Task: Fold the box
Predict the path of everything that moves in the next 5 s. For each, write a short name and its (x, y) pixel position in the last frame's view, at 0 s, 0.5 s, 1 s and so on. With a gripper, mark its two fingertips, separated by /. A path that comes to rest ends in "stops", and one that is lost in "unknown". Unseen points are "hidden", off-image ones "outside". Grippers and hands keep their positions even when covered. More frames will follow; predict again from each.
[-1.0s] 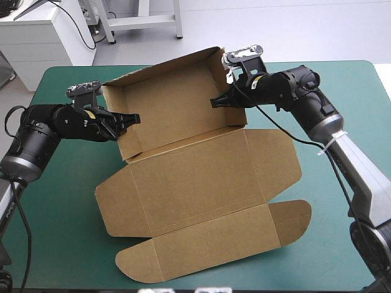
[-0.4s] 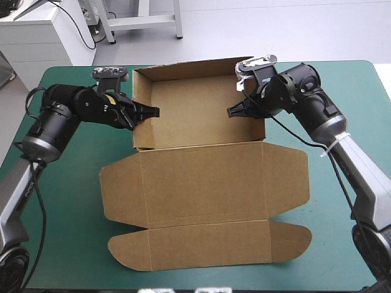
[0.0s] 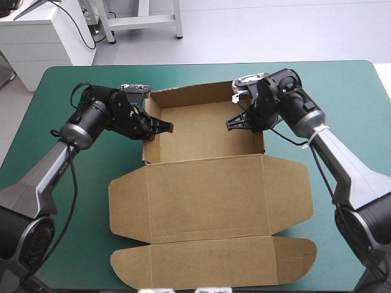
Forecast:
brown cardboard box: (209, 192) (203, 202) (201, 203) (202, 203) (202, 203) (202, 203) (202, 203) (202, 203) (228, 190) (261, 174) (311, 173)
left gripper: (150, 132)/(154, 132) (150, 143)/(155, 143) (151, 144)/(155, 144) (143, 145)/(165, 150) (136, 123)/(160, 129) (104, 98)/(129, 100) (64, 187)/(92, 192) (61, 237)/(89, 242) (61, 244)/(89, 249) stops
right gripper: (254, 128)/(258, 127) (247, 145)/(250, 145) (247, 148)/(250, 148) (243, 147)/(257, 145) (244, 134)/(262, 129) (246, 124)/(266, 119) (243, 129)/(263, 124) (240, 137)/(260, 132) (270, 129)/(284, 126) (308, 118)/(314, 117) outside

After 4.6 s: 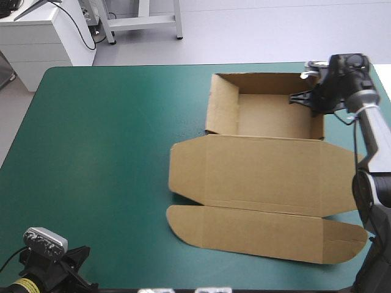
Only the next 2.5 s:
brown cardboard box: (266, 171) (320, 174) (353, 176) stops
right gripper: (314, 116)/(318, 116) outside outside outside (379, 152)/(390, 158) (347, 200)/(390, 198)

